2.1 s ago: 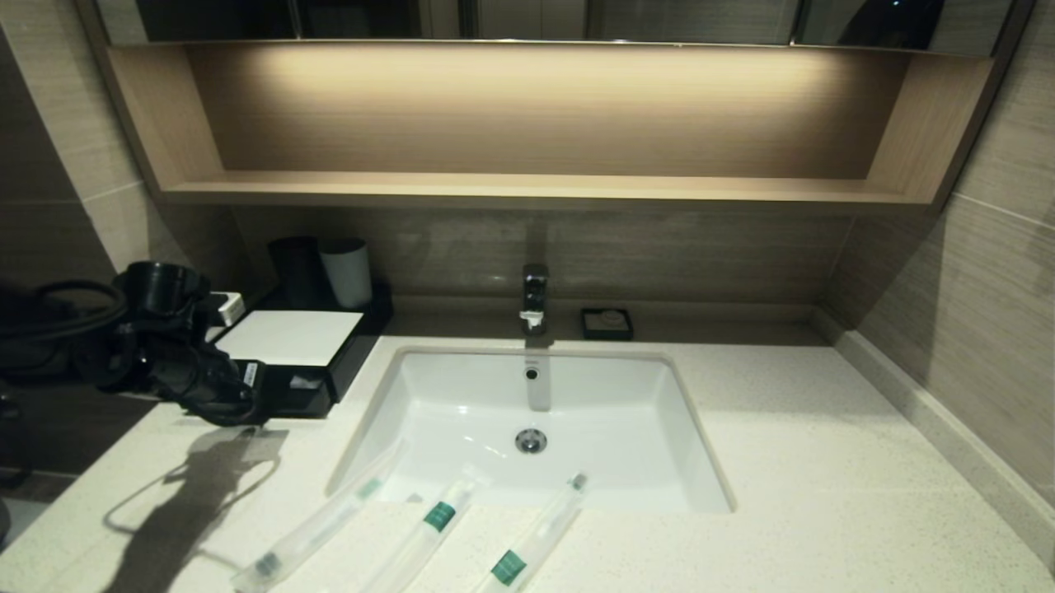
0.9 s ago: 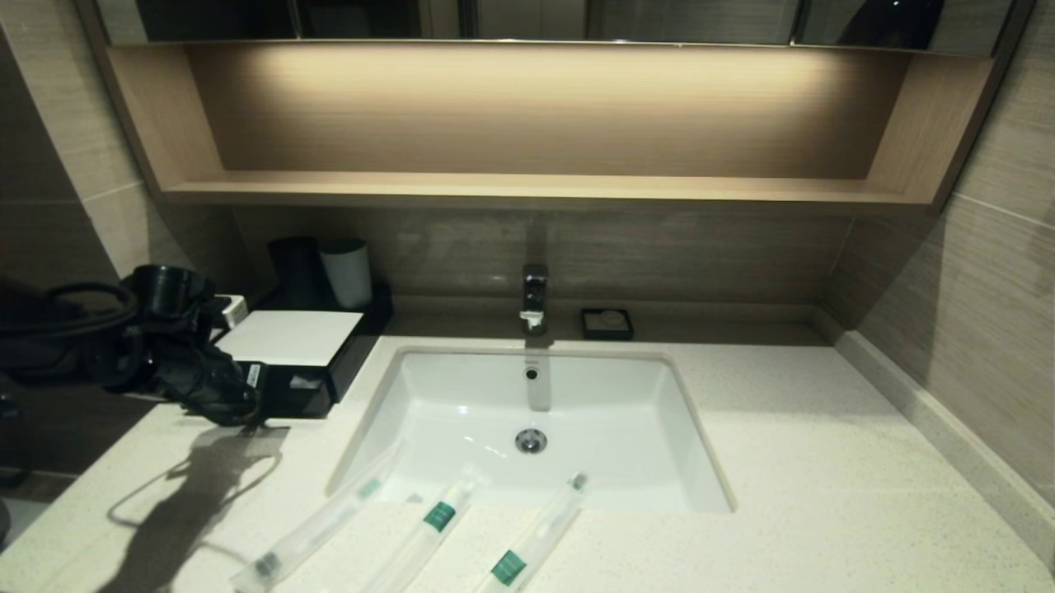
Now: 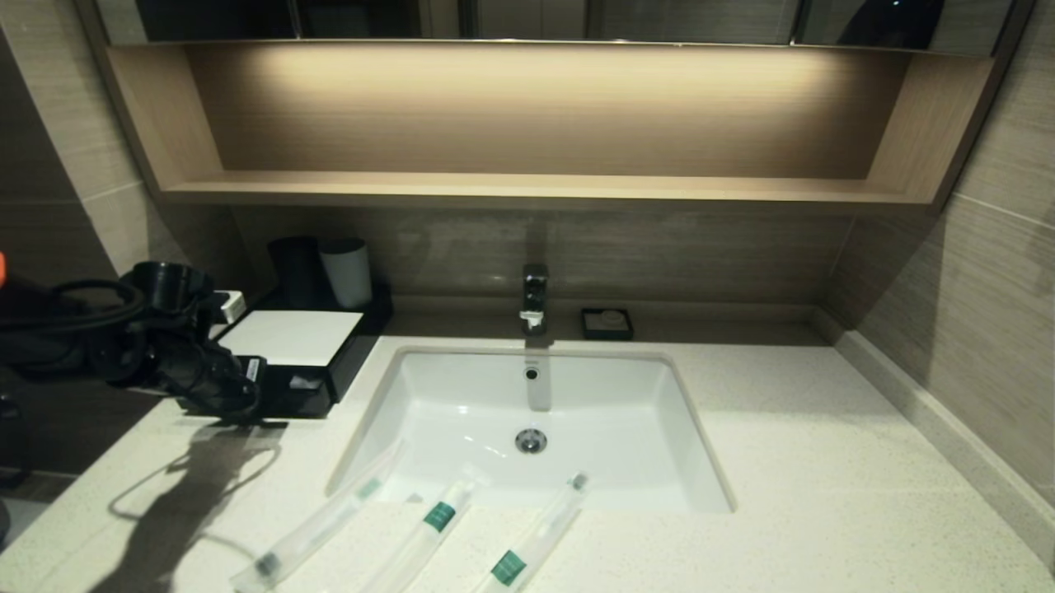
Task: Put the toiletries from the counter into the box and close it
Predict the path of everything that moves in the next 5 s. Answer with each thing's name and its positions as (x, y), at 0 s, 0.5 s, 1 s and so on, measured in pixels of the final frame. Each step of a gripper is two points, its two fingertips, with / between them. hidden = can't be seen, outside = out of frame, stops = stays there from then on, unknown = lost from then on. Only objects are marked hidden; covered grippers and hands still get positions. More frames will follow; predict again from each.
black box drawer: (260, 390) (260, 390) (260, 390) (260, 391) (259, 392) (257, 393) (251, 397) (245, 402) (240, 406) stops
robot's left gripper: (242, 389)/(244, 389) (245, 387)/(247, 387) (246, 386)/(248, 386) (247, 390)/(249, 390) (248, 394)/(250, 394) (244, 401)/(246, 401) (239, 411)/(241, 411) (232, 418)/(234, 418) (220, 430)/(222, 430) (207, 425)/(210, 425) (182, 381)/(184, 381)

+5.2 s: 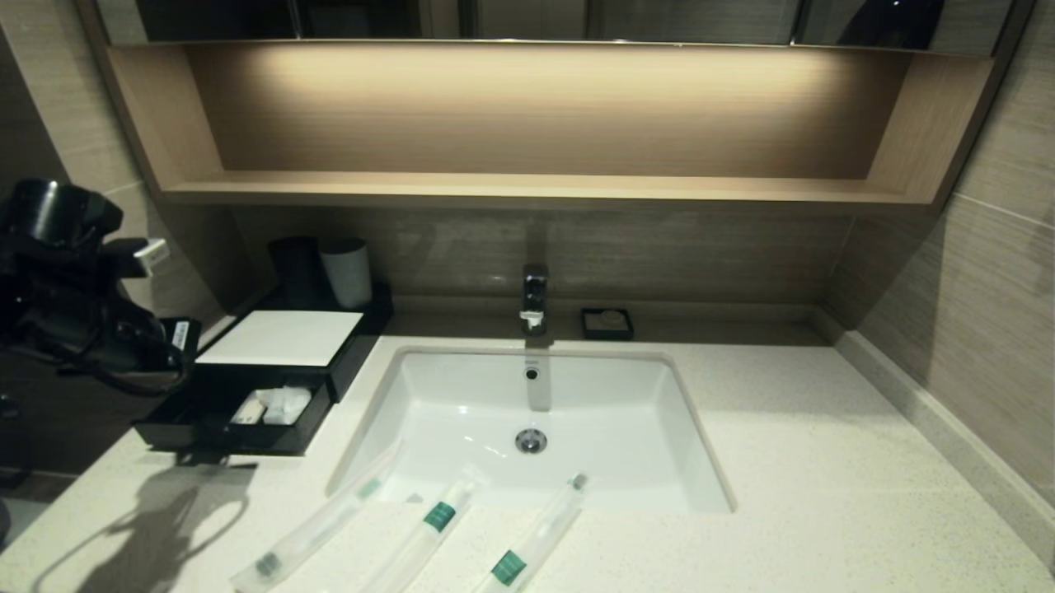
robot's left gripper: (178, 369)/(181, 369) (221, 388)/(223, 388) (230, 485)/(232, 486) (218, 555)/(220, 557) (220, 583)/(222, 585) (216, 579)/outside (208, 577)/outside (223, 561)/outside (236, 556)/outside (245, 551)/outside (250, 550)/outside

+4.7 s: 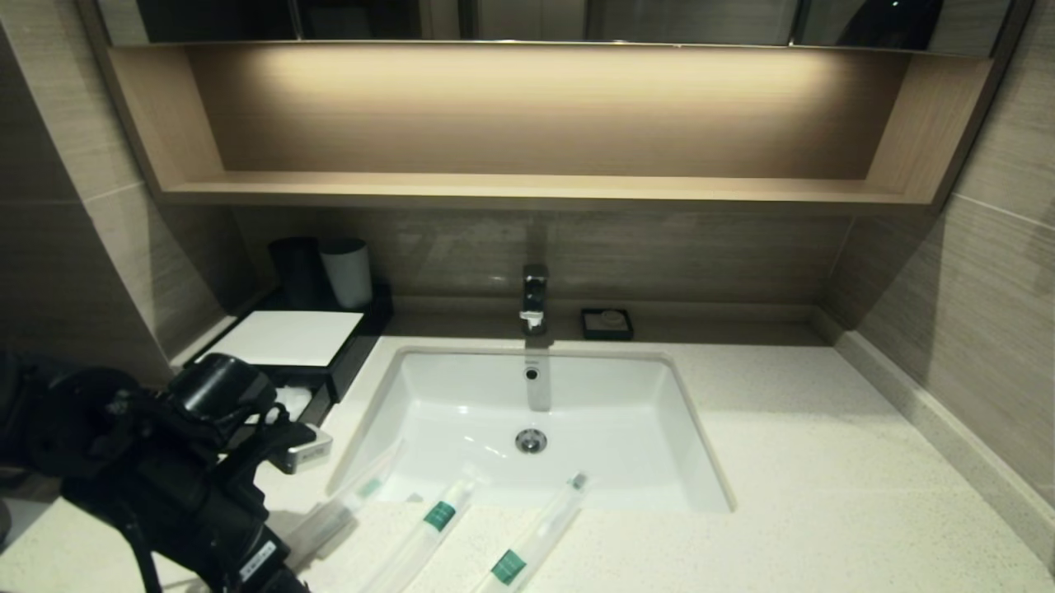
translucent toiletry packet: (318, 525) (318, 525) (318, 525) (318, 525) (318, 525) (324, 525) (324, 518) (321, 508) (279, 464) (213, 433) (166, 431)
robot's left gripper: (247, 552)/outside (251, 549)/outside (245, 547)/outside (246, 547)/outside (246, 548)/outside (260, 566)/outside (271, 573)/(276, 579) (262, 559)/(267, 565) (223, 520)/(230, 525) (151, 485)/(162, 487) (90, 480)/(102, 480)

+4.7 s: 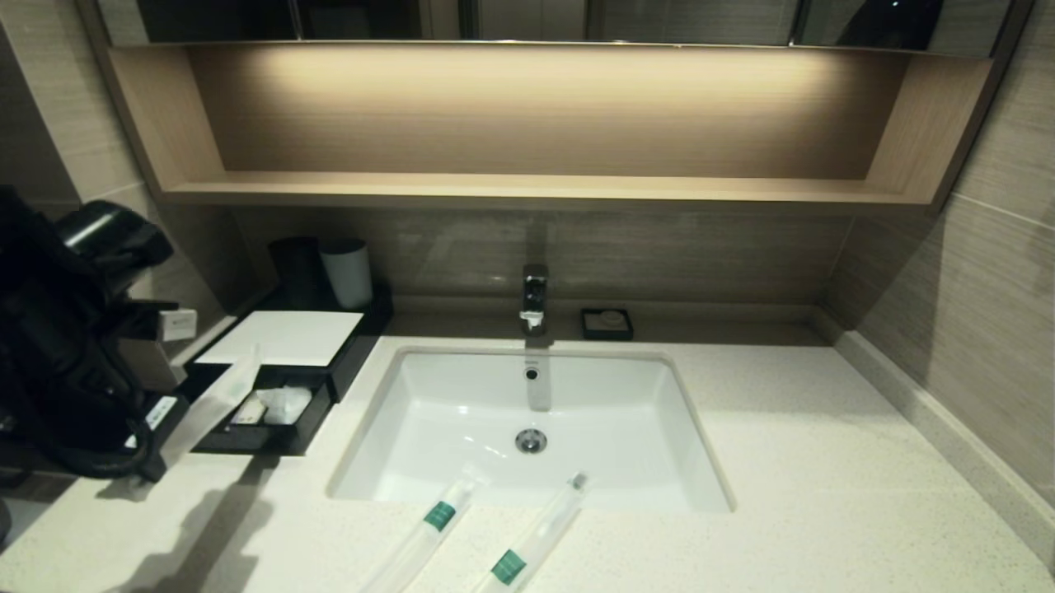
translucent toiletry packet: (190, 425) (155, 434) (142, 434) (140, 430) (147, 423) (159, 422) (173, 416) (184, 411) (190, 408) (194, 404) (197, 401)
robot's left gripper: (127, 479)/(139, 480) (76, 489)/(89, 490) (66, 479)/(79, 479) (70, 470)/(82, 470) (87, 469)/(99, 469) (102, 463)/(112, 463) (125, 453)/(135, 452) (147, 443)/(157, 443) (156, 435)/(165, 435) (165, 430)/(174, 430) (174, 420)/(183, 420)

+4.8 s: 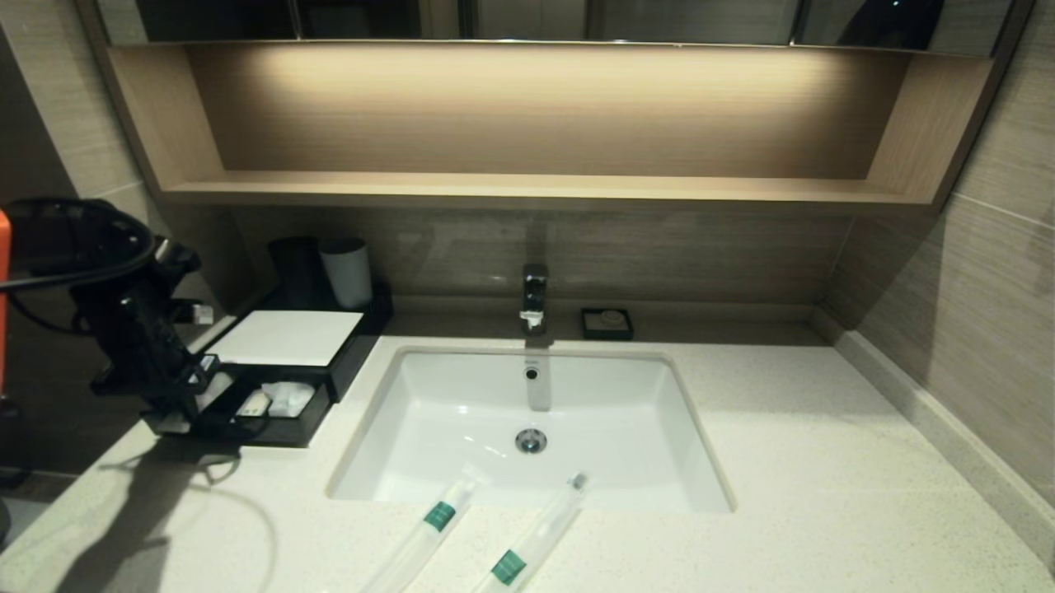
translucent toiletry packet: (196, 402) (199, 400) (201, 398) (204, 396) (209, 392) (213, 389) (214, 389) (213, 394) stops
robot's left gripper: (171, 422)/(180, 422) (176, 417)/(185, 417) (176, 414)/(185, 414) (183, 409)/(191, 409) (189, 405)/(197, 406) (195, 399)/(203, 399) (197, 403)/(205, 404) (194, 415)/(202, 415) (191, 416)/(199, 416) (183, 422)/(191, 423) (182, 419)/(191, 419)

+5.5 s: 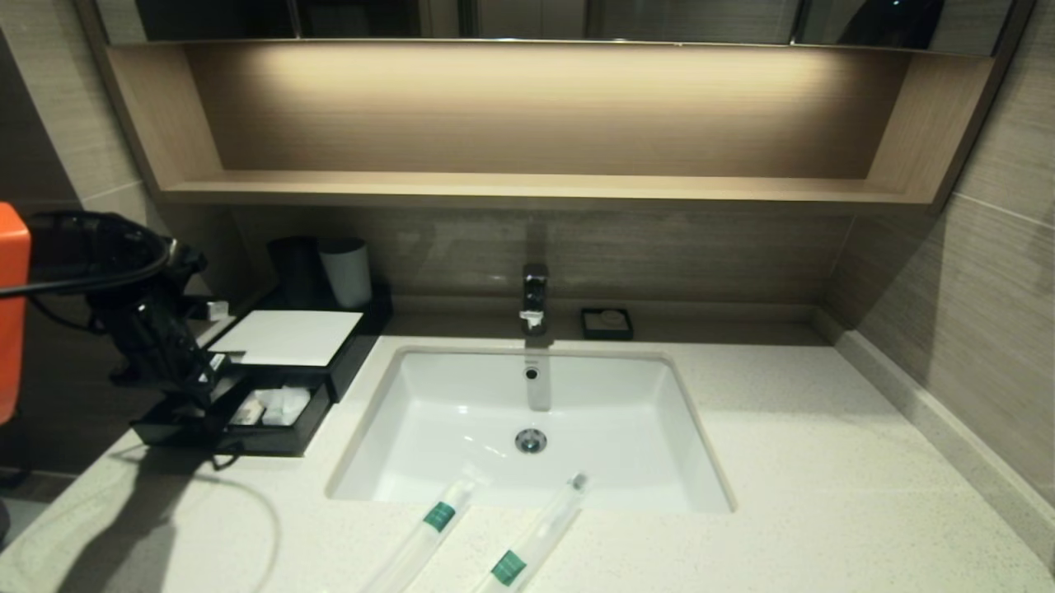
robot's left gripper: (186, 410)/(194, 410) (184, 411)/(191, 412) (176, 412)/(189, 413) (162, 401)/(216, 408) (144, 377)/(217, 385) (161, 357)/(202, 362) (220, 395)/(222, 396) (225, 522)/(226, 524) (261, 563)/(262, 565) (287, 568)/(288, 570) (302, 565)/(315, 585)

